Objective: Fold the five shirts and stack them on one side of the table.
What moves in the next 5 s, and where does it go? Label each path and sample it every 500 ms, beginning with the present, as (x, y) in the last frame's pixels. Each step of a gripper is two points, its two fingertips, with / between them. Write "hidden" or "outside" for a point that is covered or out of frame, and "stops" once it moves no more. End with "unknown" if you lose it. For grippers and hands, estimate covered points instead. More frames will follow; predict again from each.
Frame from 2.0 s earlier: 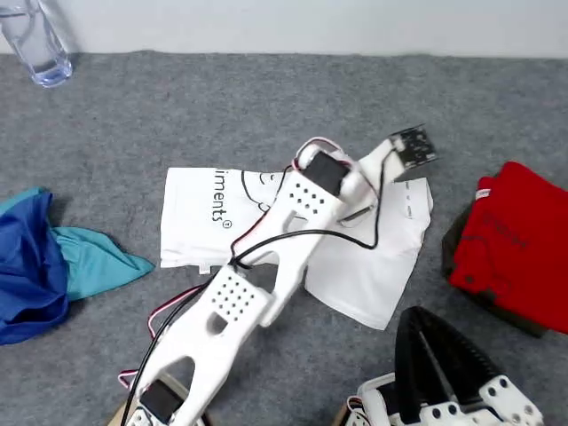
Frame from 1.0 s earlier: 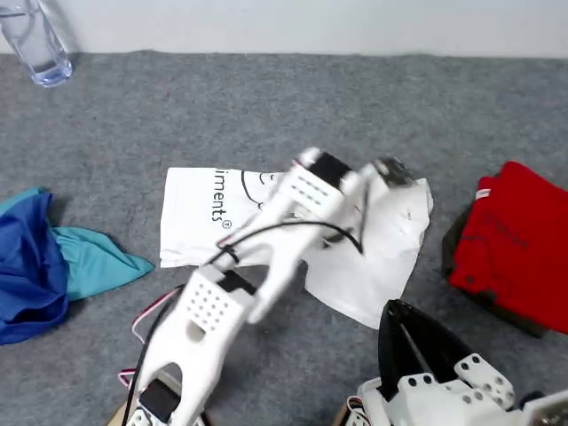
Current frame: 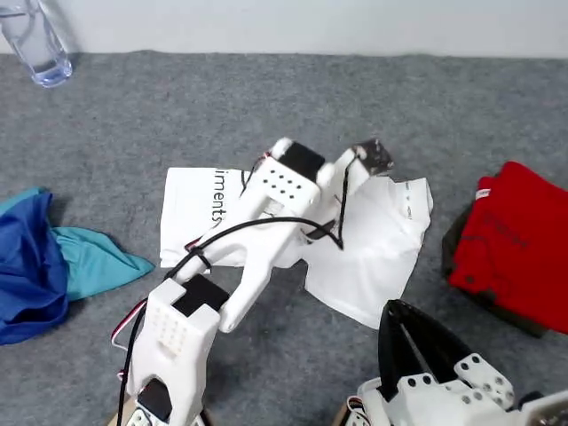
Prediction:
white printed T-shirt: (306, 233) (307, 233) (307, 233) (307, 233) (309, 231) (308, 229) (302, 221) (298, 217) stops
left gripper: (302, 227)/(307, 231) (318, 253)/(323, 256) (324, 264)/(330, 269) (344, 302)/(352, 322) (355, 307)/(358, 315) (364, 296)/(367, 301) (353, 257)/(356, 261) (344, 227)/(347, 232) (335, 214)/(340, 218) (331, 216)/(341, 225) (328, 221)/(344, 236)

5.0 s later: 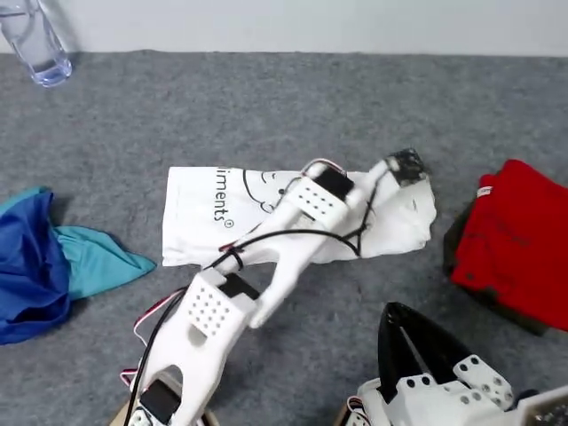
white printed T-shirt: (298, 217) (298, 217) (298, 217) (298, 217) (298, 217) (294, 216) (274, 215) (283, 215) (299, 214) (315, 214) (319, 220)
left gripper: (328, 221)/(344, 236) (335, 217)/(351, 231) (253, 176)/(274, 185) (149, 197)/(182, 201) (149, 218)/(188, 223) (153, 224)/(188, 229) (150, 215)/(161, 217) (199, 216)/(205, 218) (262, 219)/(268, 222) (325, 223)/(330, 226) (328, 222)/(337, 227)

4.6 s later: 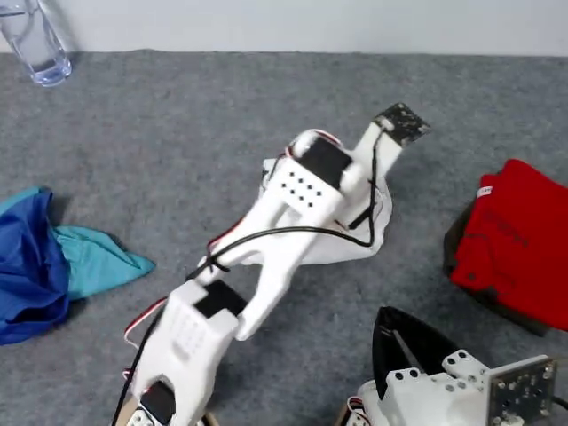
white printed T-shirt: (318, 214) (320, 221) (322, 228) (323, 231) (323, 231) (323, 231) (323, 231) (323, 229) (324, 221) (325, 213) (325, 212)
left gripper: (337, 224)/(343, 227) (326, 221)/(335, 227) (315, 218)/(328, 227) (278, 221)/(292, 229) (223, 226)/(238, 232) (167, 234)/(183, 238) (116, 251)/(130, 253) (106, 257)/(120, 259) stops
right gripper: (381, 310)/(389, 307) (381, 310)/(389, 307) (381, 310)/(389, 307) (380, 299)/(389, 296) (378, 281)/(390, 279) (380, 258)/(394, 257) (388, 223)/(407, 225) (383, 209)/(400, 212) (383, 196)/(395, 198) (382, 184)/(391, 185) (374, 184)/(393, 183)

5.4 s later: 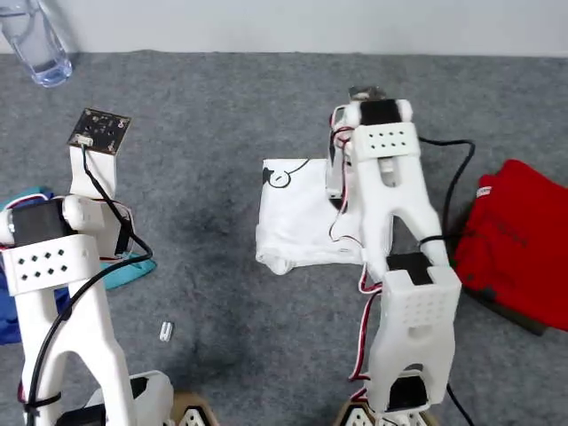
white printed T-shirt: (325, 212) (325, 212) (325, 212) (325, 213) (336, 210) (355, 205) (366, 202) stops
left gripper: (106, 257)/(120, 259) (106, 261)/(121, 263) (106, 261)/(121, 263) (106, 261)/(121, 263) (103, 262)/(118, 264) (98, 263)/(112, 265) (95, 264)/(109, 266) (95, 264)/(109, 266) (95, 264)/(109, 266) (95, 264)/(109, 266) (90, 265)/(104, 267)
right gripper: (342, 211)/(367, 208) (346, 219)/(373, 216) (348, 212)/(377, 209) (347, 218)/(366, 216) (359, 213)/(374, 210) (382, 201)/(393, 196) (390, 192)/(403, 186) (376, 186)/(399, 181) (349, 209)/(390, 209) (353, 222)/(397, 227) (346, 217)/(387, 227)

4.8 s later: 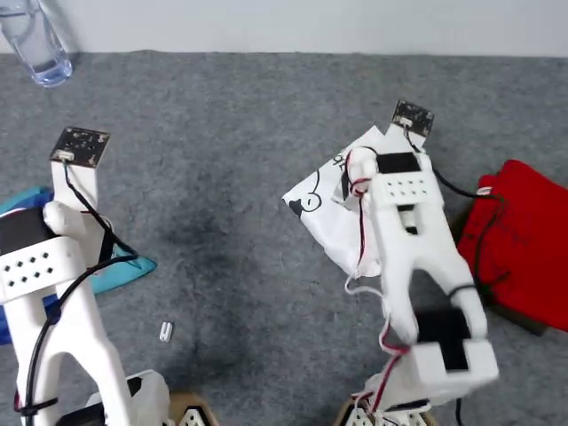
white printed T-shirt: (364, 201) (364, 201) (367, 198) (398, 183) (470, 179) (517, 190) (531, 207) (532, 226) (529, 228) (527, 231) (527, 233)
right gripper: (349, 216)/(391, 225) (342, 218)/(380, 230) (356, 213)/(373, 218) (398, 202)/(407, 204) (475, 202)/(484, 204) (519, 214)/(527, 217) (532, 227)/(540, 230) (536, 238)/(544, 241) (541, 235)/(553, 243) (533, 220)/(553, 230) (514, 198)/(536, 204)

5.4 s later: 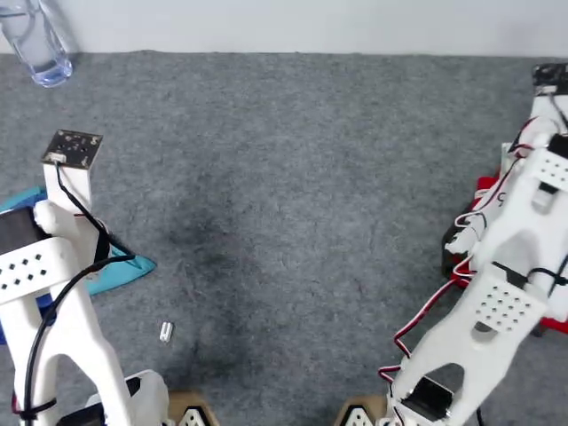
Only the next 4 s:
white printed T-shirt: (527, 234) (526, 230) (525, 227) stops
right gripper: (517, 186)/(536, 190) (511, 179)/(528, 178) (512, 177)/(526, 173) (541, 197)/(549, 200) (564, 214)/(566, 223) (564, 221)/(566, 230) (564, 228)/(566, 237) (554, 214)/(566, 227) (539, 233)/(565, 248)

